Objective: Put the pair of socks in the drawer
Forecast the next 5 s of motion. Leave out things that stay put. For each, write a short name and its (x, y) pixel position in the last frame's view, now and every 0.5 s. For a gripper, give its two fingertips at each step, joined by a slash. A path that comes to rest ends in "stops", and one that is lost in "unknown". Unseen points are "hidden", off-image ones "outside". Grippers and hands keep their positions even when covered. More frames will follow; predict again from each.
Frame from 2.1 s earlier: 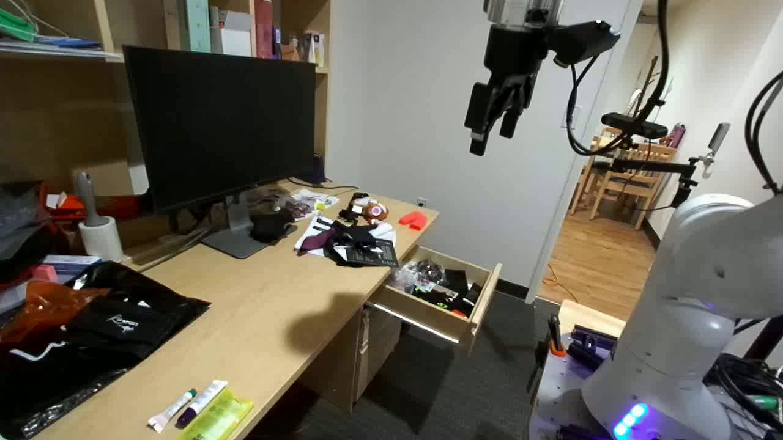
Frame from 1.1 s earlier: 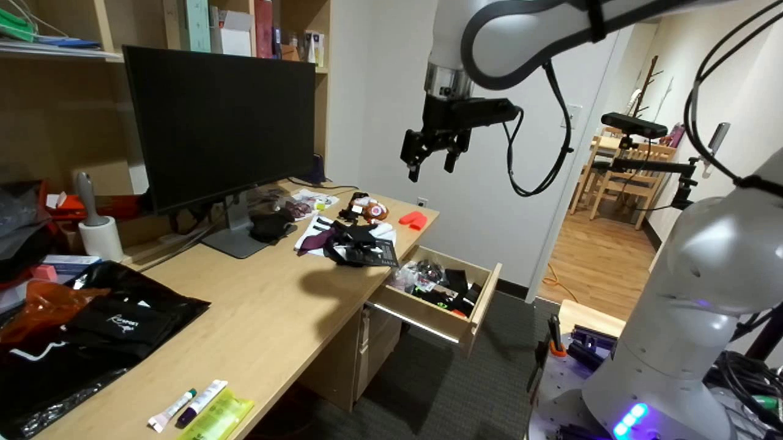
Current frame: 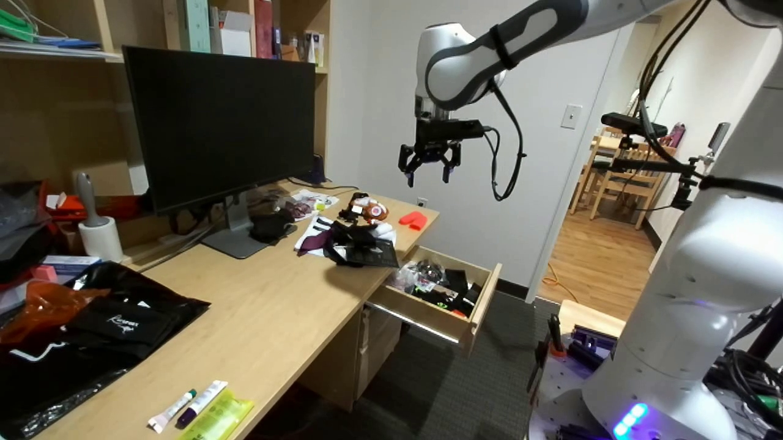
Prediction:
gripper: (444, 182)/(412, 186) (407, 211)/(378, 215) (386, 217)/(358, 222) (381, 228)/(354, 233) (375, 231)/(354, 234) (371, 235)/(364, 236) (376, 211)/(374, 211) (382, 199)/(369, 200) (384, 221)/(358, 224) (381, 238)/(353, 242) (377, 245)/(356, 248)

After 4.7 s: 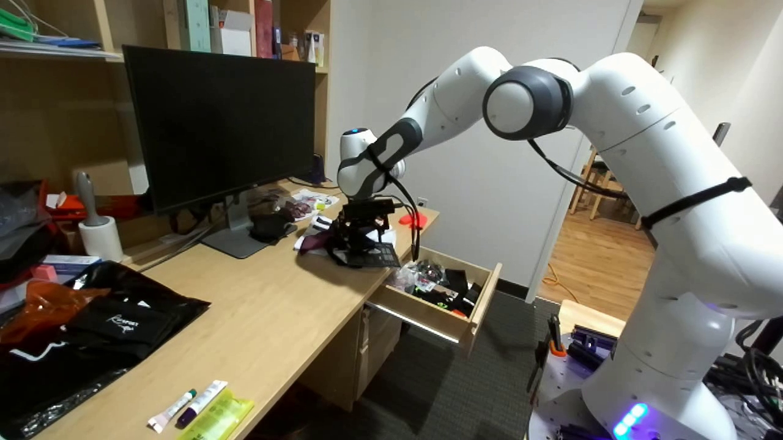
gripper: (379, 241)/(352, 246) (375, 245)/(360, 247) (373, 220)/(371, 220) (389, 182)/(384, 182) (400, 199)/(381, 199) (402, 202)/(373, 202) (396, 221)/(368, 223) (378, 243)/(352, 246) (367, 240)/(355, 242) (365, 227)/(363, 227) (367, 234)/(361, 235)

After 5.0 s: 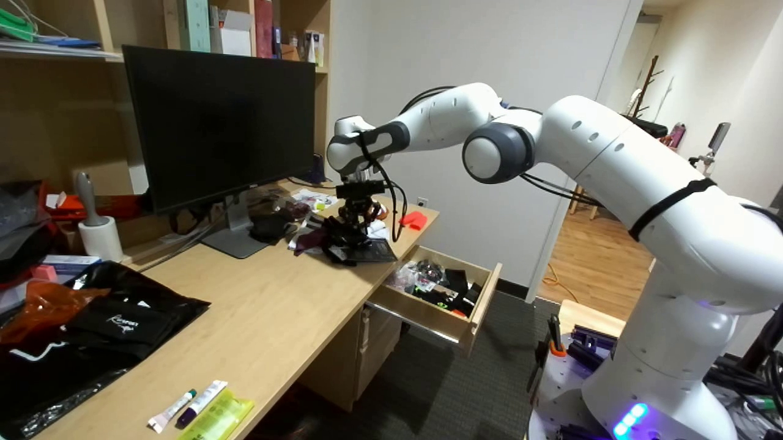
pair of black socks with label: (355, 243) (354, 244) (354, 243) (357, 235) (365, 220) (394, 212) (434, 209) (456, 243) (447, 274) (443, 285) (444, 287)
gripper: (367, 234)/(361, 235) (367, 241)/(352, 244) (361, 244)/(358, 244) (363, 224)/(360, 225) (380, 191)/(378, 191) (415, 180)/(413, 180) (450, 178)/(448, 177) (468, 213)/(466, 213) (458, 245)/(456, 245) (441, 258)/(440, 258) (444, 248)/(434, 249)

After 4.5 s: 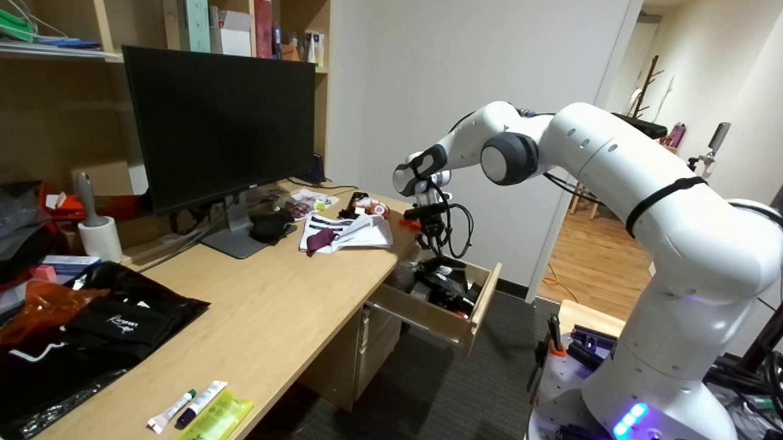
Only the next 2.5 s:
gripper: (442, 258)/(440, 258) (445, 247)/(433, 249) (436, 223)/(412, 227) (428, 187)/(401, 193) (402, 172)/(375, 181) (368, 195)/(341, 200)

